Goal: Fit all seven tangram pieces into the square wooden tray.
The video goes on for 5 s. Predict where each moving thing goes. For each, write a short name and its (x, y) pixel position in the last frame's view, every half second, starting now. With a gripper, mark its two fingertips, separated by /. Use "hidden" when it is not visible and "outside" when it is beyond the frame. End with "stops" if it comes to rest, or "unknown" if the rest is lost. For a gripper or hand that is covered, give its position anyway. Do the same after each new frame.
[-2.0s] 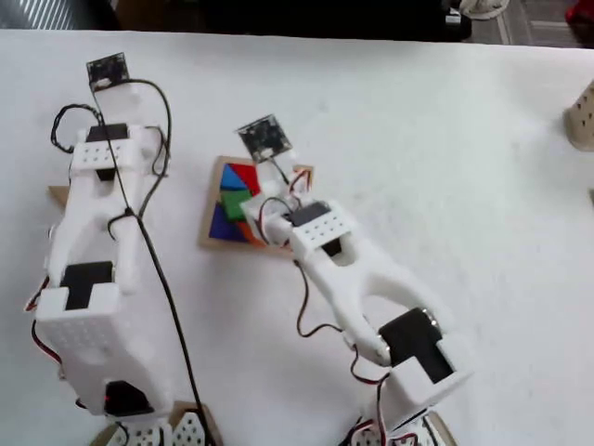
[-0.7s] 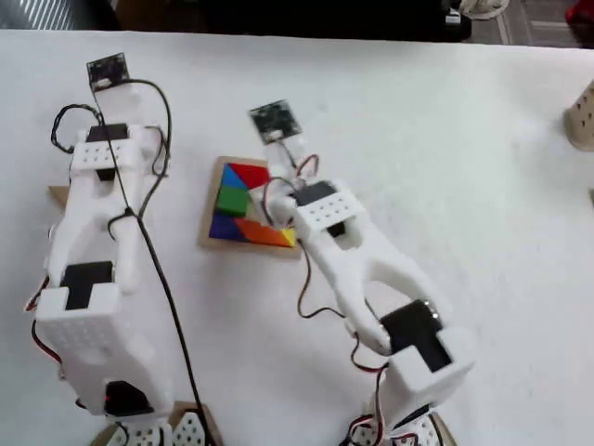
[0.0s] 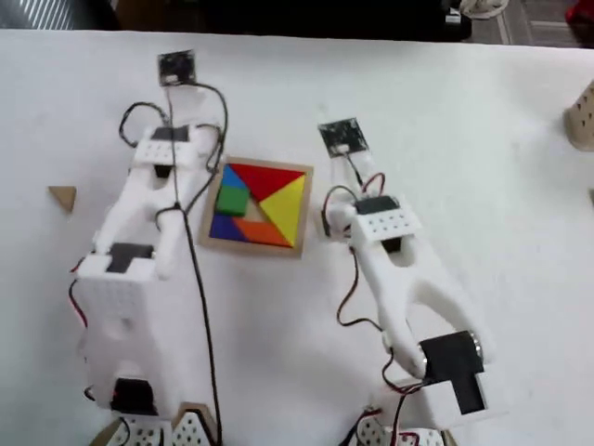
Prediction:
square wooden tray: (257, 207) (257, 207) (267, 220) (272, 228) (274, 233) stops
green square piece: (232, 201) (232, 201) (240, 219) (246, 229) (248, 234) (250, 237) (251, 240) (251, 240) (251, 240) (251, 240) hidden
small light blue triangle: (231, 179) (231, 179) (234, 199) (237, 209) (239, 215) (239, 217) (239, 220) (239, 220) (239, 220) (239, 220) hidden
left gripper: (184, 167)/(193, 167) (206, 165)/(215, 166) (217, 181)/(226, 183) (220, 190)/(229, 192) (199, 199)/(209, 200) (163, 209)/(173, 208) (130, 217)/(140, 216) (129, 216)/(139, 215) (122, 213)/(133, 210) (112, 205)/(129, 195) (110, 198)/(145, 175)
right gripper: (328, 224)/(355, 216) (329, 228)/(356, 220) (329, 228)/(357, 220) (330, 228)/(358, 220) (323, 231)/(351, 222) (312, 236)/(339, 226) (301, 241)/(328, 230) (315, 264)/(340, 249) (311, 277)/(336, 263) (269, 267)/(294, 253) (246, 262)/(270, 245)

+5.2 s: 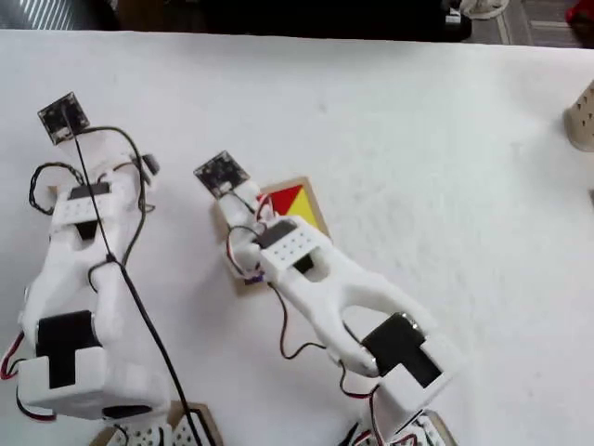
left gripper: (110, 195)/(151, 167) (110, 195)/(151, 167) (110, 195)/(151, 167) (110, 195)/(151, 167) (110, 195)/(152, 167) (121, 194)/(164, 169) (161, 204)/(197, 192) (217, 223)/(237, 229) (233, 245)/(251, 256) (221, 233)/(242, 239) (219, 221)/(241, 225)
right gripper: (237, 259)/(260, 242) (241, 252)/(264, 238) (266, 242)/(290, 230) (269, 243)/(292, 232) (313, 235)/(337, 228) (369, 232)/(395, 230) (387, 235)/(413, 234) stops

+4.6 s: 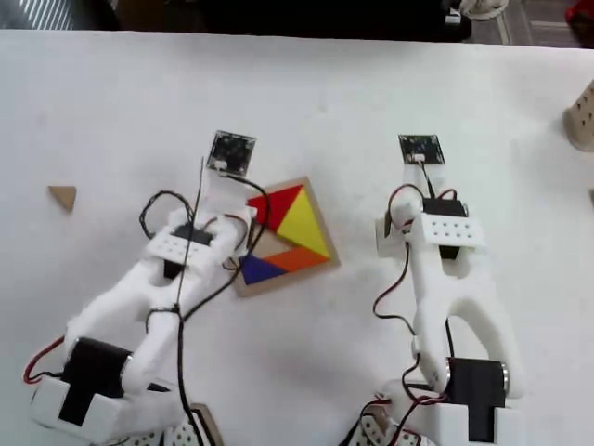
small light blue triangle: hidden (243, 224) (260, 239) hidden hidden hidden hidden hidden (265, 242) (262, 245) (259, 248)
left gripper: (221, 233)/(242, 239) (222, 224)/(244, 228) (232, 234)/(253, 240) (227, 246)/(270, 251) (226, 246)/(273, 251) (231, 241)/(275, 248) (235, 237)/(277, 244) (231, 237)/(272, 244) (229, 237)/(269, 245) (237, 233)/(275, 242) (244, 228)/(281, 240)

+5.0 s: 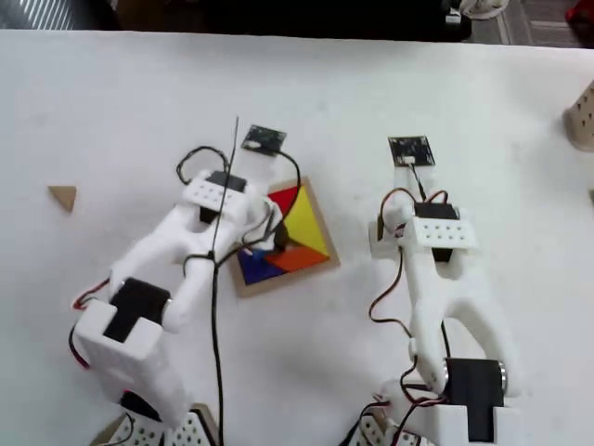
square wooden tray: (277, 237) (277, 236) (277, 235) (272, 234) (261, 235) (252, 237) stops
small light blue triangle: (259, 248) hidden hidden hidden hidden hidden hidden hidden hidden (224, 289) hidden
left gripper: (244, 229)/(281, 240) (244, 225)/(274, 237) (243, 221)/(266, 235) (241, 219)/(258, 233) (235, 217)/(250, 232) (230, 220)/(241, 238) (227, 250)/(233, 271) (225, 272)/(233, 300) (212, 266)/(230, 293) (195, 279)/(217, 292) (197, 306)/(214, 325)

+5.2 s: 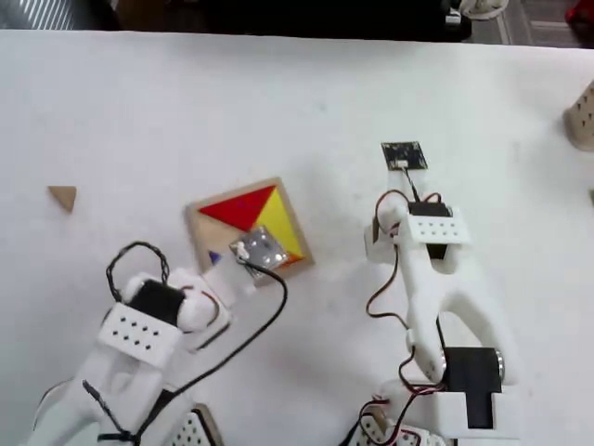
small light blue triangle: hidden (224, 289) hidden hidden hidden hidden hidden (198, 291) hidden hidden hidden
left gripper: (197, 309)/(212, 330) (213, 323)/(226, 346) (220, 313)/(232, 334) (226, 302)/(239, 323) (220, 299)/(235, 319) (211, 298)/(227, 318) (206, 290)/(223, 308) (207, 271)/(225, 287) (192, 280)/(213, 294) (181, 286)/(206, 297) (178, 279)/(206, 285)

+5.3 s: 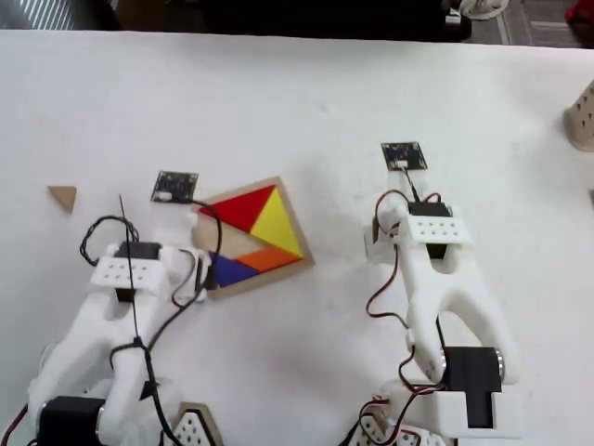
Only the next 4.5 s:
small light blue triangle: hidden hidden hidden (189, 283) hidden (204, 234) (205, 235) (210, 234) (213, 235) (221, 236)
left gripper: (176, 274)/(207, 278) (178, 273)/(206, 277) (179, 273)/(205, 276) (180, 268)/(203, 270) (187, 241)/(208, 239) (191, 220)/(213, 217) (191, 219)/(227, 212) (200, 222)/(241, 212) (204, 221)/(246, 211) (224, 222)/(251, 218)

